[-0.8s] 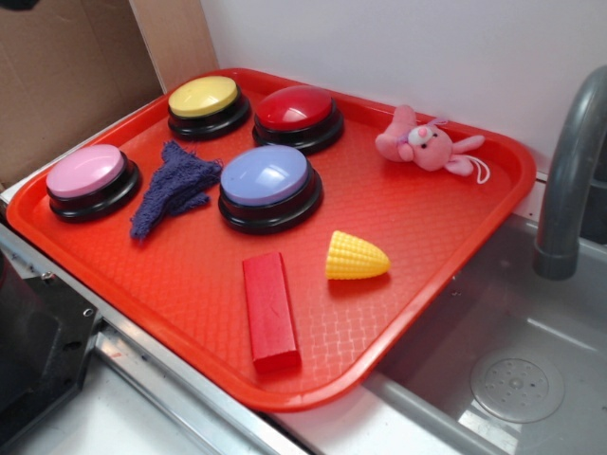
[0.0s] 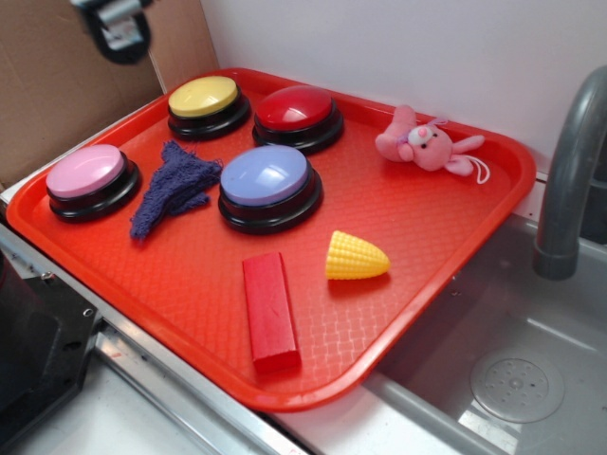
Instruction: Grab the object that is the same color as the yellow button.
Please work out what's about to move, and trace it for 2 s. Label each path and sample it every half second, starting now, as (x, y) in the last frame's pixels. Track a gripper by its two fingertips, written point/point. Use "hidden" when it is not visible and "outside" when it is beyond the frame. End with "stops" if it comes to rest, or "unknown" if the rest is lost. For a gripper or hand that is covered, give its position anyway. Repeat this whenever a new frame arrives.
robot's right gripper: (122, 18)/(144, 51) (269, 145)/(264, 203) (341, 211)/(330, 273) (377, 255)/(359, 316) (356, 251)/(341, 295)

